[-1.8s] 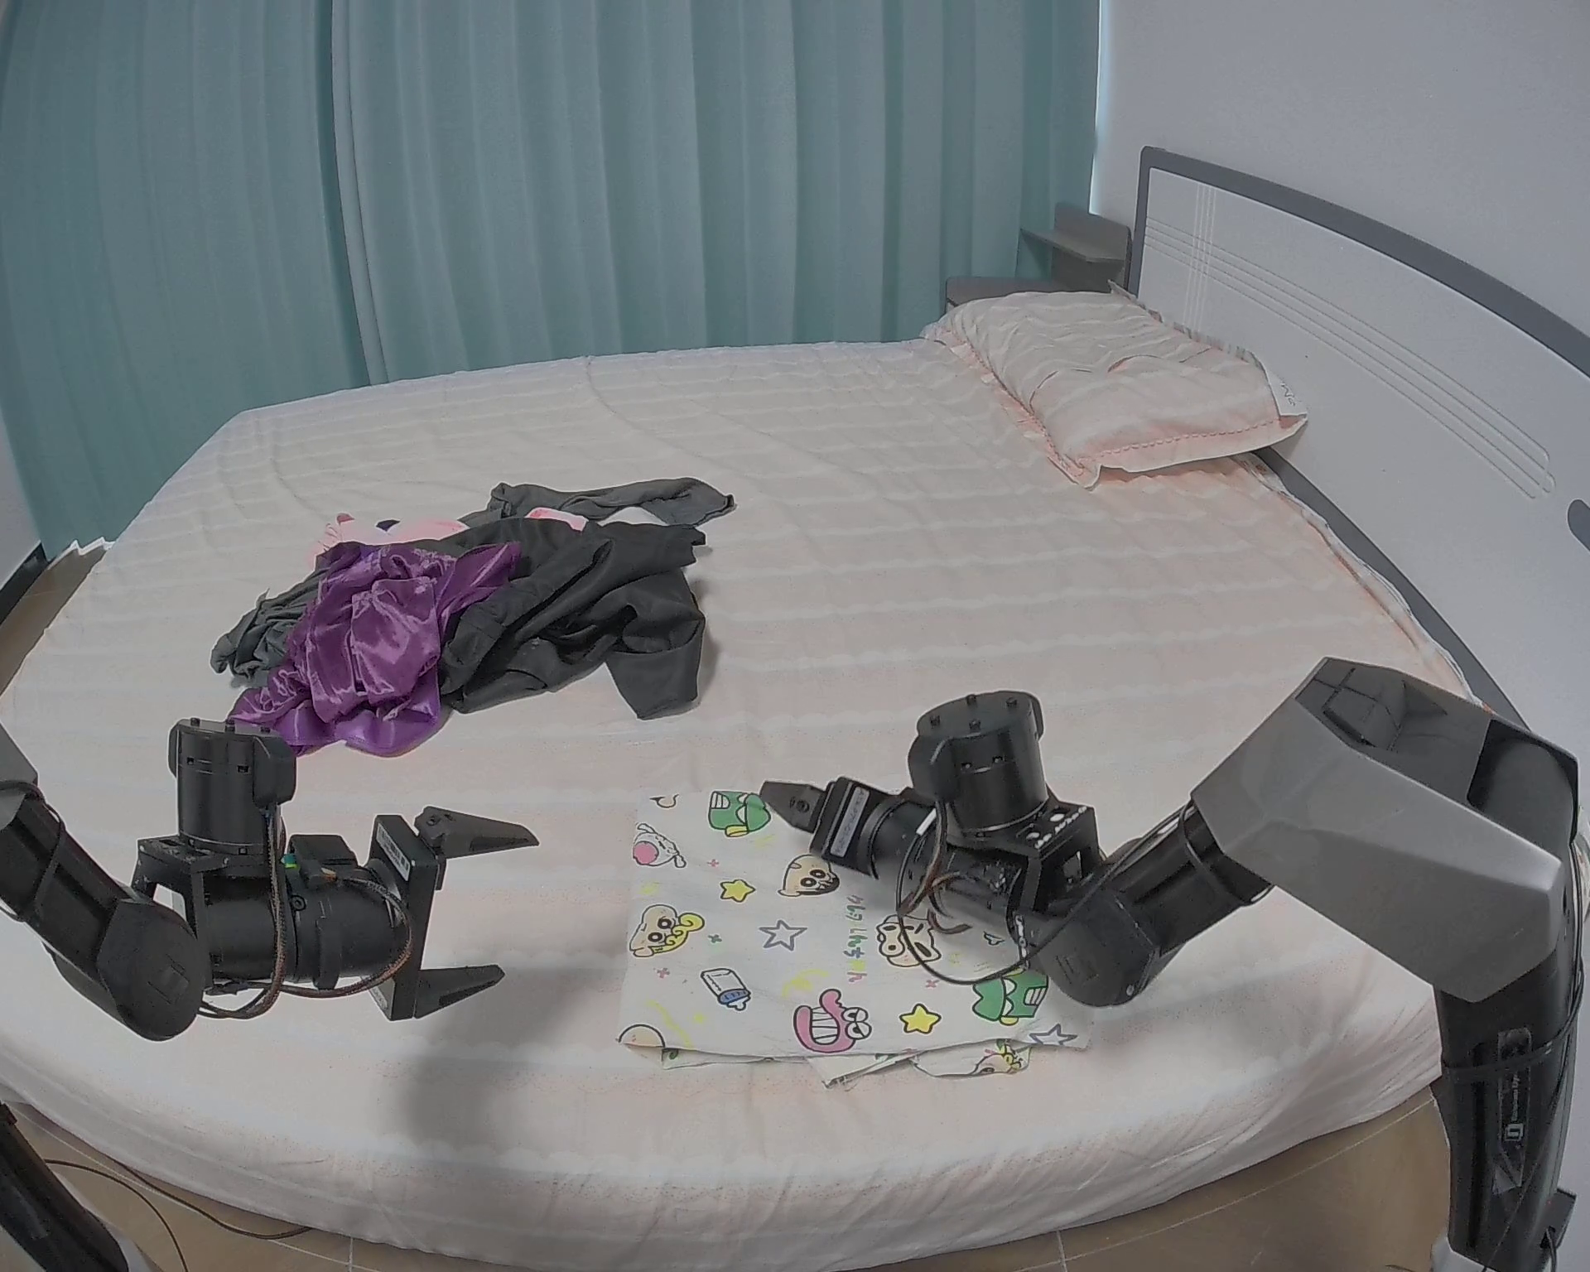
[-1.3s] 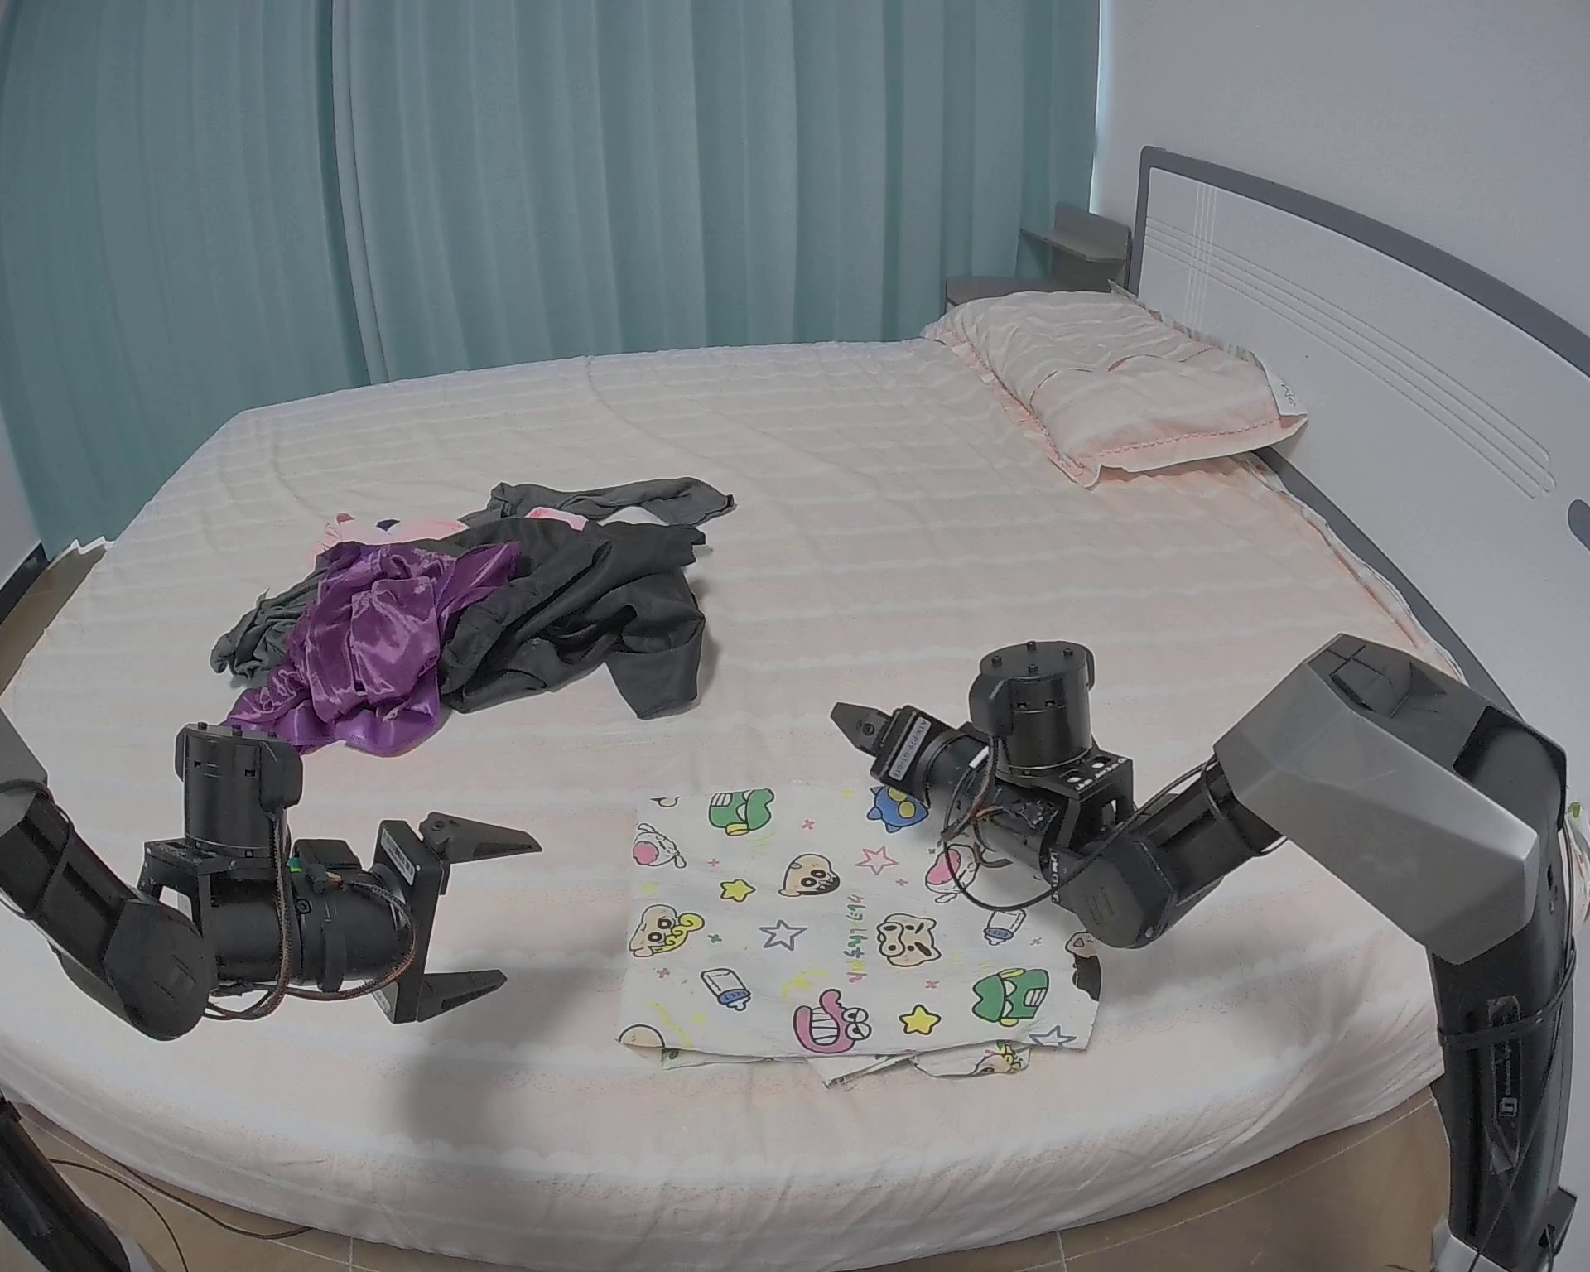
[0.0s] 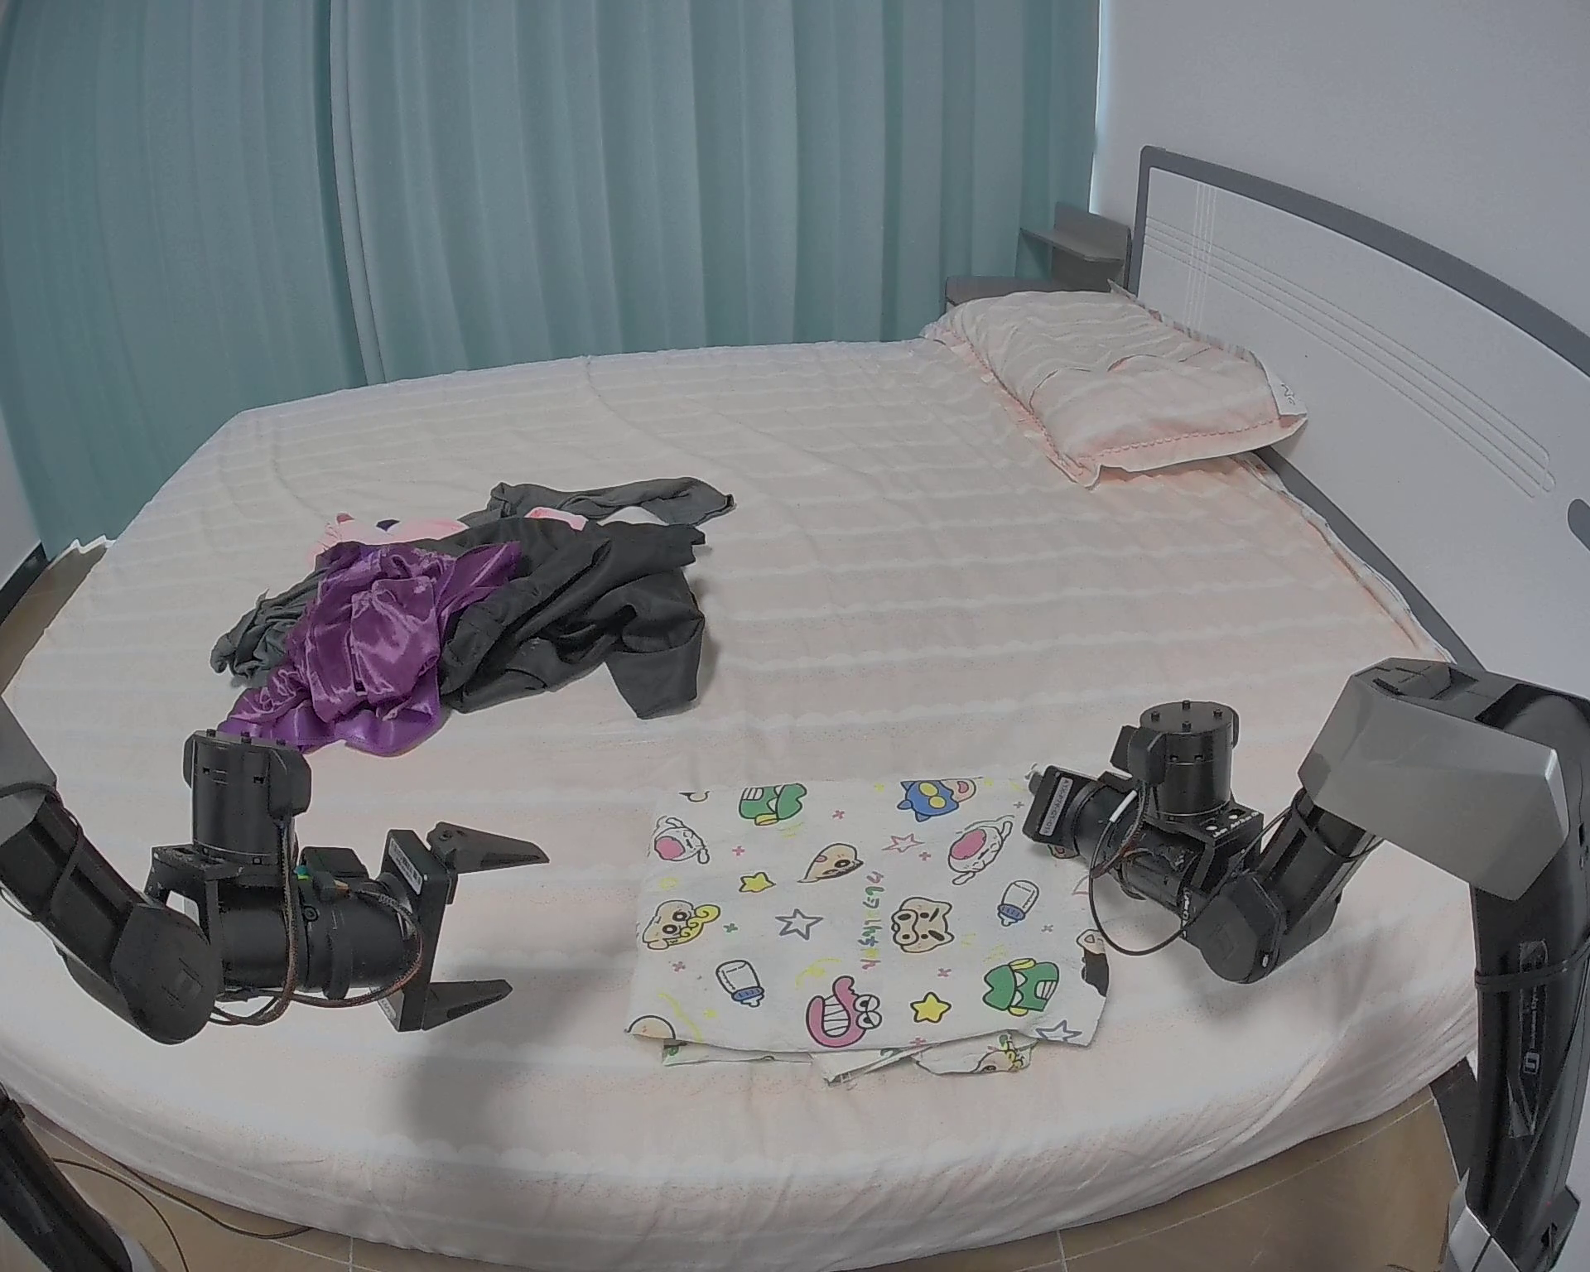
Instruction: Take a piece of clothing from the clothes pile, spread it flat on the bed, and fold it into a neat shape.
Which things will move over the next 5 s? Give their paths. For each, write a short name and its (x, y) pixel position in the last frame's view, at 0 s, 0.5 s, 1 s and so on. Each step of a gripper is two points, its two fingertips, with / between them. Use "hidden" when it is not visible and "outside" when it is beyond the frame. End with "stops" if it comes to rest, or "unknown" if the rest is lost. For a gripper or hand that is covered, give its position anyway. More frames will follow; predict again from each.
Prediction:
white cartoon-print garment: (872, 919) (867, 919) (857, 933) (847, 946) (837, 959) (826, 966) (815, 972) (806, 978) (801, 979) (794, 985) (789, 994)
robot's left gripper: (508, 982)/(543, 858) (513, 986)/(549, 864) (516, 992)/(553, 870) (521, 995)/(559, 873) (542, 1007)/(587, 889) (553, 1008)/(621, 913) (593, 1015)/(674, 932) (645, 984)/(651, 978) (630, 995)/(636, 989) (613, 1002)/(618, 996) (601, 1015)/(607, 1008)
robot's right gripper: (1037, 780)/(1041, 781) (1016, 757)/(1104, 790) (1097, 796)/(1179, 847) (1102, 809)/(1185, 858) (1050, 870)/(1135, 908) (973, 912)/(1055, 941) (911, 950)/(996, 970) (944, 973)/(949, 974) stops

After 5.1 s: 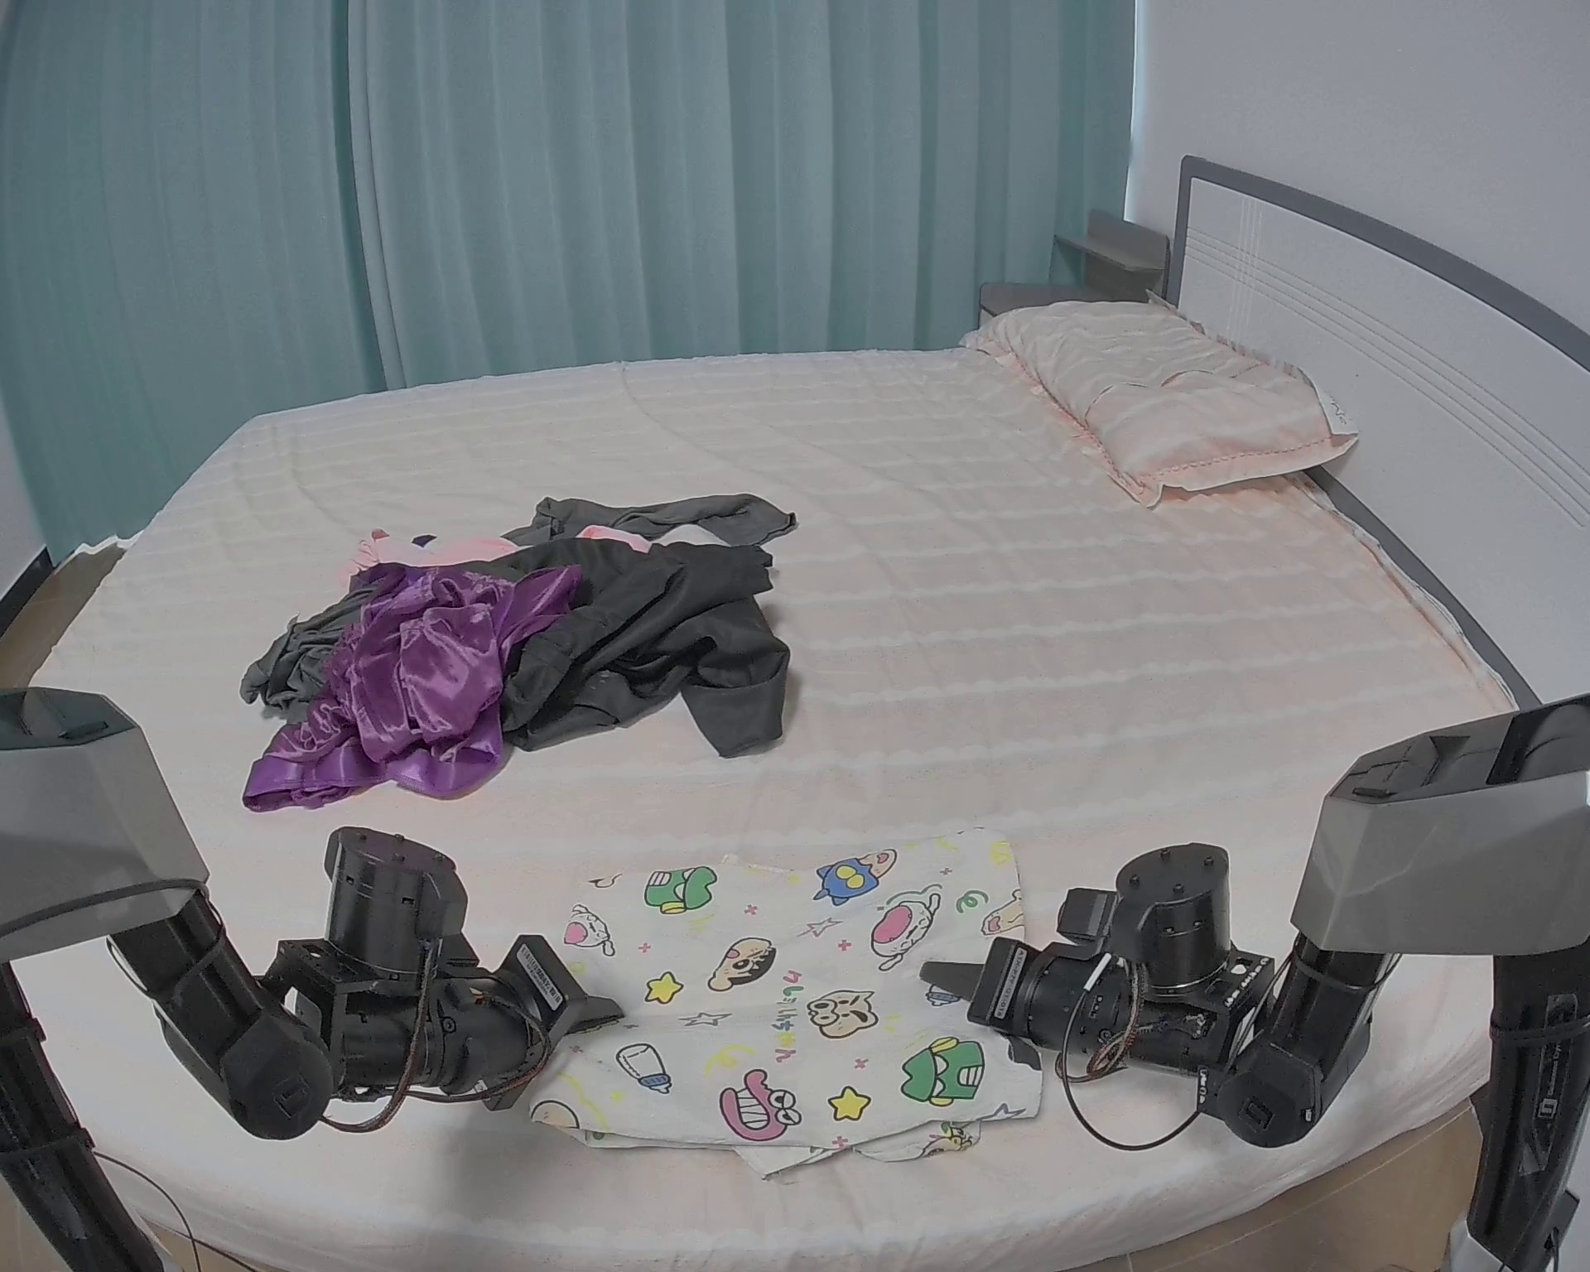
white cartoon-print garment: (788, 996) (785, 1001) (791, 1014) (798, 1026) (802, 1036) (804, 1038) (823, 1044) stops
robot's left gripper: (601, 1015)/(606, 1008) (597, 1024)/(603, 1017) (598, 1030)/(603, 1023) (580, 1050)/(617, 1005) (562, 1044)/(626, 952) stops
robot's right gripper: (942, 961)/(947, 963) (941, 965)/(946, 967) (943, 976)/(949, 978) (916, 977)/(1002, 1007) (969, 1024)/(1059, 1040) (992, 1107)/(1051, 1103) (1065, 1140)/(1071, 1138) (1015, 1091)/(1114, 1076) (988, 893)/(1076, 918) (1050, 860)/(1054, 862) (1041, 859)/(1051, 865)

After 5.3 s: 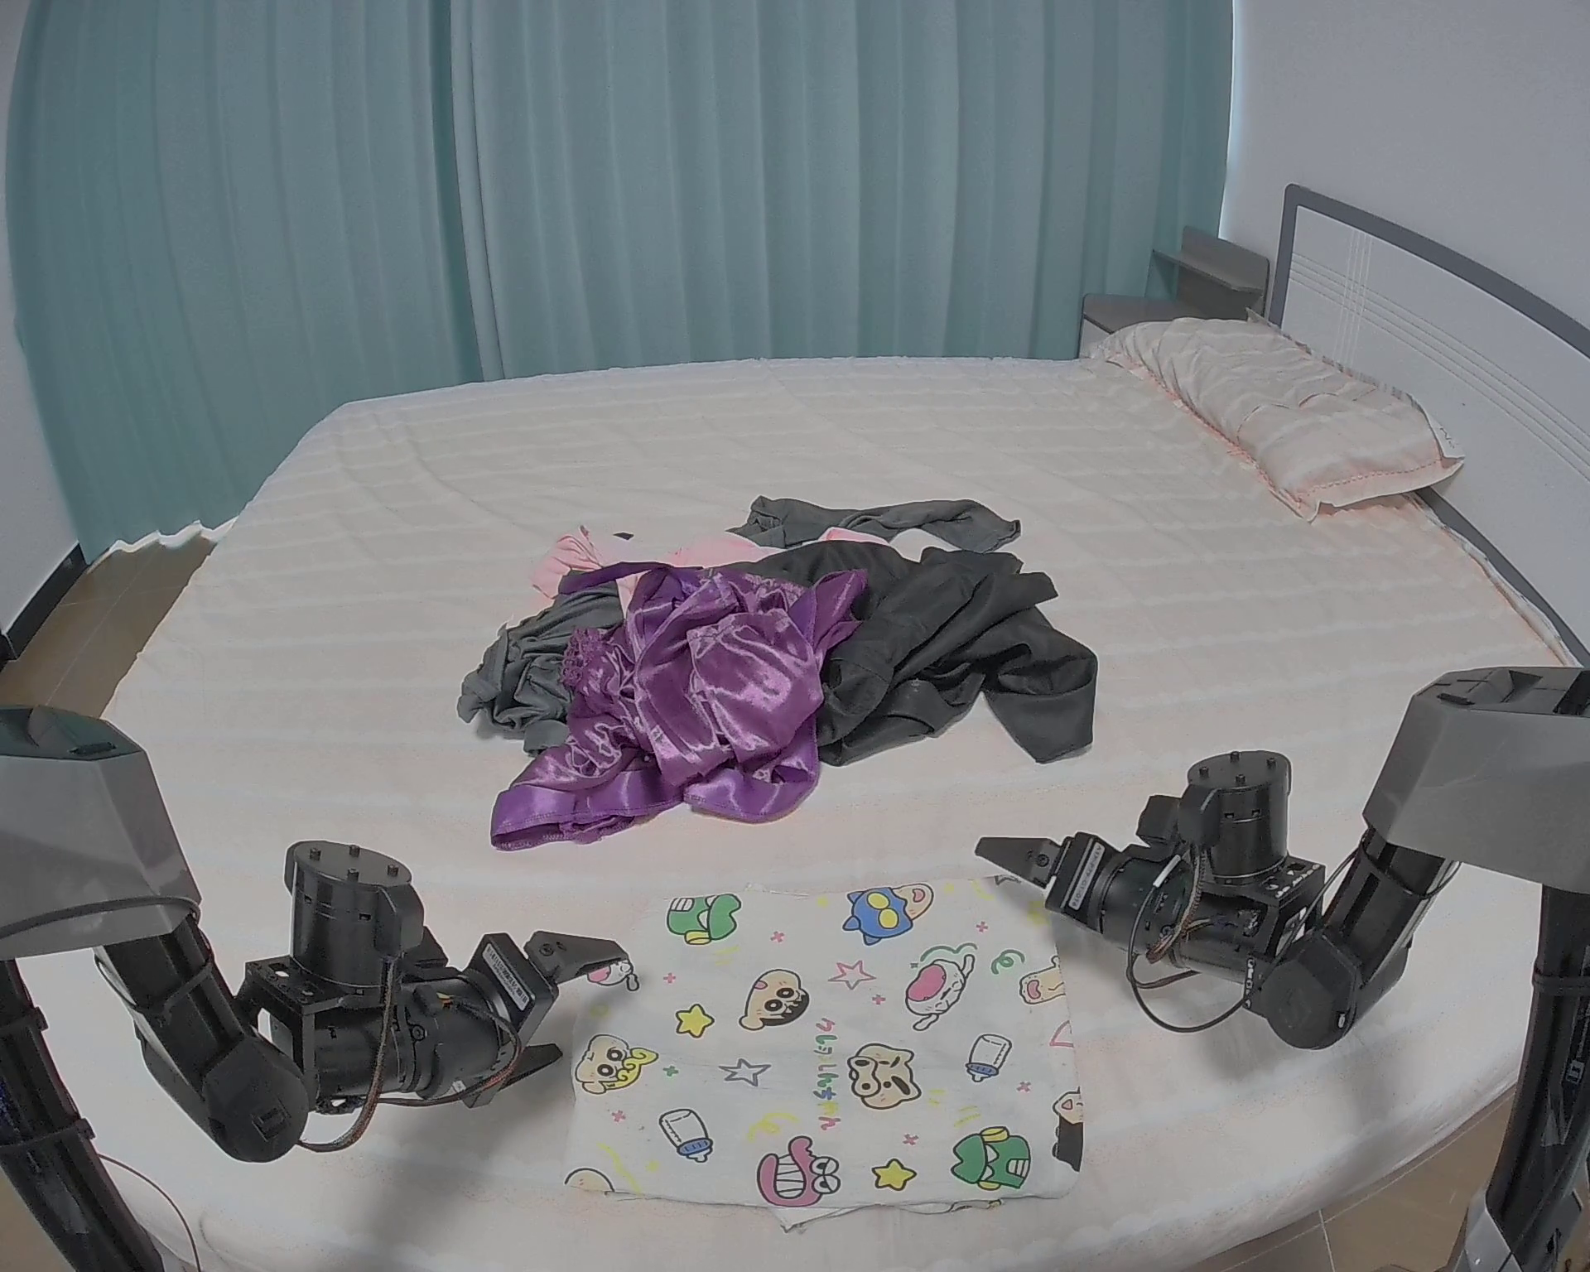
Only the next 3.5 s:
robot's left gripper: (557, 1046)/(619, 954) (558, 1046)/(620, 955) (558, 1046)/(620, 955) (530, 996)/(586, 900) (331, 861)/(389, 773) (79, 904)/(148, 850) outside/(2, 964) outside/(38, 1016)
robot's right gripper: (984, 847)/(1059, 891) (1013, 881)/(1018, 884) (1028, 872)/(1038, 877) (1095, 787)/(1167, 842) (1266, 811)/(1337, 843) (1402, 949)/(1471, 929) (1481, 1047)/(1567, 991) (1501, 1067)/outside

